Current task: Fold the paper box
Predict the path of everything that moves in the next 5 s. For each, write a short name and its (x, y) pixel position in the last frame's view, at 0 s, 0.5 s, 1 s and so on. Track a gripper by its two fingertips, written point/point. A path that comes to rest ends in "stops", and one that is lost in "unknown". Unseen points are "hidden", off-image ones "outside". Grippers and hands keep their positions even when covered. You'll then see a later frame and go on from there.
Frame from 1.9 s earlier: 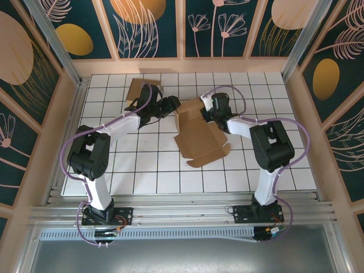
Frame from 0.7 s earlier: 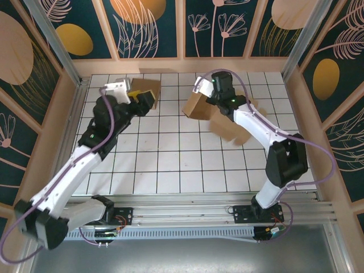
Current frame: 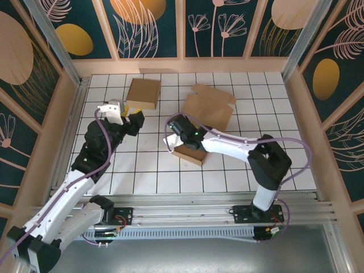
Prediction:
brown cardboard box with flaps: (203, 125) (200, 125) (200, 125) (200, 125) (197, 119) stops
robot's left gripper: (128, 107)/(140, 109) (156, 103)/(167, 106) (173, 96)/(182, 97) (179, 101)/(186, 101) (182, 98)/(182, 98) (182, 94)/(182, 94) (183, 97)/(183, 97) (183, 97)/(183, 97) (168, 89)/(178, 98) (161, 96)/(162, 96) (172, 108)/(172, 108)
robot's right gripper: (187, 131)/(183, 125) (210, 111)/(226, 105) (224, 112)/(233, 118) (224, 109)/(224, 110) (218, 102)/(218, 103) (214, 95)/(214, 95) (207, 96)/(224, 82) (199, 101)/(203, 92) (200, 96)/(200, 95) (197, 99)/(197, 98) (196, 100)/(196, 99)

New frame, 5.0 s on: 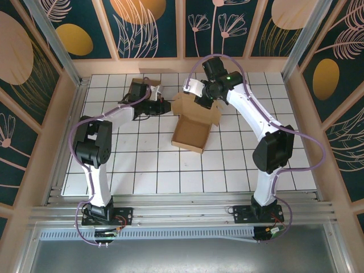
brown cardboard box with flaps: (195, 121) (195, 121) (194, 123) (193, 124) (193, 125) (195, 125) (196, 124) (196, 124) (196, 123) (202, 122) (202, 126)
robot's left gripper: (172, 108)/(173, 108) (179, 118)/(179, 118) (171, 119)/(173, 119) (170, 116)/(175, 120) (178, 113)/(178, 113) (179, 112)/(179, 112) (180, 112)/(180, 112) (179, 112)/(180, 112) (180, 112)/(180, 112) (185, 113)/(185, 113) (184, 117)/(184, 117)
robot's right gripper: (196, 100)/(196, 99) (195, 103)/(195, 102) (193, 110)/(193, 110) (191, 106)/(192, 105) (193, 105)/(193, 105) (190, 111)/(201, 95) (211, 124)/(228, 117) (217, 122)/(225, 120) (218, 121)/(221, 120) (218, 118)/(219, 118) (217, 123)/(219, 123)

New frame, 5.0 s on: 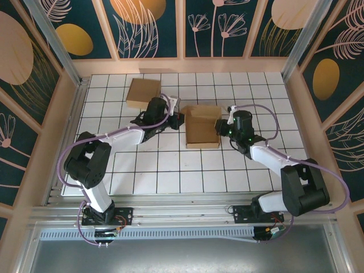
brown cardboard box with flaps: (202, 126) (206, 131) (207, 131) (208, 131) (208, 132) (208, 134) (206, 136) stops
robot's left gripper: (184, 117)/(184, 117) (189, 125)/(189, 125) (188, 123)/(189, 123) (188, 122)/(189, 123) (188, 123)/(189, 123) (191, 125)/(192, 125) (190, 128)/(190, 128) (181, 138)/(187, 139) (173, 136)/(178, 137) (177, 104)/(184, 102) (187, 129)/(193, 127)
robot's right gripper: (217, 122)/(219, 123) (218, 131)/(220, 131) (223, 123)/(239, 122) (221, 128)/(228, 125) (225, 122)/(226, 122) (226, 127)/(226, 127) (224, 133)/(224, 133) (223, 140)/(223, 140) (220, 139)/(226, 138) (215, 106)/(222, 110) (214, 135)/(219, 139)

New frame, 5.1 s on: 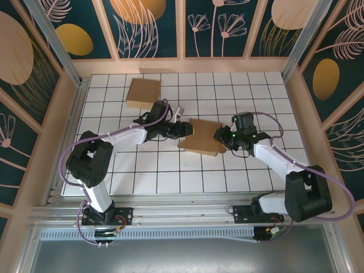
brown cardboard box with flaps: (203, 137) (203, 139) (203, 139) (204, 137) (204, 134) (205, 132) (206, 131) (206, 130) (191, 115) (187, 110) (187, 111)
robot's left gripper: (189, 134)/(194, 132) (186, 138)/(191, 136) (179, 132)/(185, 132) (185, 137)/(191, 137) (184, 131)/(192, 130) (180, 131)/(191, 125) (191, 134)/(199, 127) (194, 132)/(199, 127) (181, 120)/(185, 113) (178, 117)/(182, 110) (176, 121)/(180, 109)
robot's right gripper: (214, 136)/(219, 140) (217, 139)/(221, 142) (218, 137)/(225, 142) (214, 136)/(218, 138) (217, 134)/(219, 136) (220, 131)/(222, 132) (221, 130)/(222, 132) (225, 125)/(231, 131) (191, 140)/(203, 121) (192, 131)/(198, 116) (192, 123)/(195, 115)

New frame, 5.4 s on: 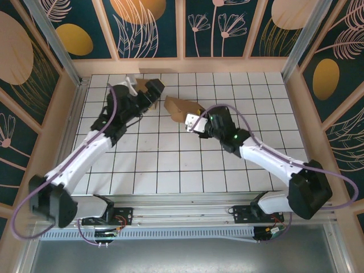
brown cardboard box with flaps: (187, 112) (192, 131) (188, 131) stops
robot's left gripper: (154, 96)/(163, 84) (136, 100)/(155, 105) (137, 110)/(156, 116) (146, 112)/(162, 115) (154, 120)/(165, 124) (159, 123)/(167, 125) (163, 122)/(168, 123) (162, 120)/(170, 122) (161, 114)/(170, 118) (164, 121)/(167, 122) (168, 122)/(168, 122)
robot's right gripper: (195, 124)/(198, 114) (196, 137)/(197, 128) (193, 133)/(194, 120) (194, 114)/(202, 103) (211, 119)/(219, 119) (207, 122)/(211, 121) (207, 121)/(208, 121) (207, 121)/(207, 121) stops

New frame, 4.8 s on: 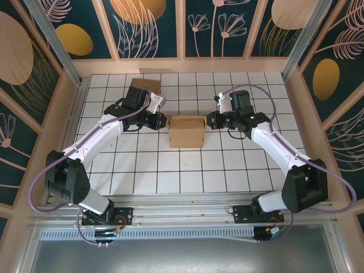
robot's left gripper: (166, 122)/(167, 122) (168, 122)/(168, 122) (168, 122)/(168, 122) (168, 121)/(168, 121) (167, 121)/(167, 121) (166, 120)/(167, 120) (165, 122)/(165, 122) (163, 122)/(164, 122) (161, 122)/(161, 122) (160, 123)/(160, 123) (158, 136)/(160, 136)
robot's right gripper: (206, 120)/(206, 120) (205, 118)/(205, 118) (205, 118)/(205, 118) (203, 116)/(204, 117) (202, 116)/(202, 116) (201, 117)/(201, 117) (202, 119)/(202, 119) (200, 120)/(201, 120) (200, 120)/(200, 120) (199, 121)/(199, 121) (199, 124)/(199, 124)

